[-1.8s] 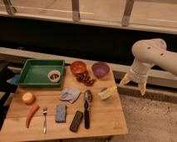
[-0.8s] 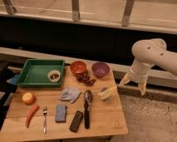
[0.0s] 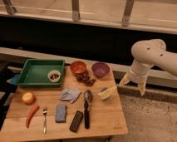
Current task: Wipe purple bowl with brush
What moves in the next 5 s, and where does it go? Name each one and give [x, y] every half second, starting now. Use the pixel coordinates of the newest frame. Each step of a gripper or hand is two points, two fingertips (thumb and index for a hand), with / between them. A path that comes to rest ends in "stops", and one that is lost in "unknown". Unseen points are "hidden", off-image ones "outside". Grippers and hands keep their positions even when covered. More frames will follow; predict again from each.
robot's right gripper: [123, 85]/[144, 94] [112, 86]/[133, 92] [98, 85]/[117, 90] [88, 83]/[106, 91] [86, 85]/[104, 91] [80, 91]/[99, 93] [79, 96]/[98, 96] [80, 96]/[99, 96] [79, 99]/[97, 98] [78, 101]/[96, 101] [79, 104]/[97, 105]

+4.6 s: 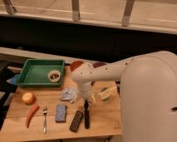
black-handled dish brush: [87, 109] [87, 109] [87, 108] [88, 105] [90, 96] [96, 81] [101, 74] [104, 70] [104, 72] [103, 75] [105, 75]
blue-gloved hand: outside outside outside outside outside outside outside [113, 95]/[112, 91] [112, 91]/[111, 88] [109, 81]/[109, 77] [109, 78]/[110, 73]
robot's right gripper: [78, 102]/[96, 102] [79, 105]/[97, 106] [84, 106]/[93, 107] [88, 104]/[91, 104] [89, 96]/[93, 96] [96, 82]/[100, 82] [103, 71]/[106, 71] [103, 71]/[107, 70] [103, 71]/[107, 71] [102, 76]/[105, 75] [104, 75]/[107, 75]

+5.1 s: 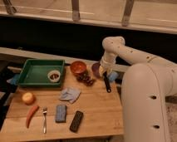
black-handled dish brush: [105, 75] [106, 75] [106, 77] [106, 77] [107, 78] [107, 79] [104, 78] [107, 78] [102, 76] [102, 76] [104, 76]
blue-gloved hand: [109, 77]/[110, 73] [114, 80]/[115, 73] outside outside outside outside outside outside outside outside outside
robot's right gripper: [104, 75]/[107, 75] [104, 75]/[108, 75] [106, 77]/[109, 77] [105, 77]/[109, 77] [104, 80]/[108, 79] [107, 78]/[110, 77] [101, 78]/[105, 78] [106, 79]/[109, 78] [101, 76]/[104, 75] [100, 77]/[103, 77] [104, 75]/[107, 75]

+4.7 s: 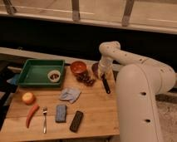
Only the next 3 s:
black-handled dish brush: [104, 77] [104, 76] [105, 75] [105, 74] [105, 73] stops
robot's right gripper: [102, 77]/[106, 77] [104, 74]/[107, 74] [103, 73]/[106, 73] [105, 75]/[109, 76] [102, 72]/[105, 73] [100, 76]/[103, 76] [103, 74]/[106, 73]

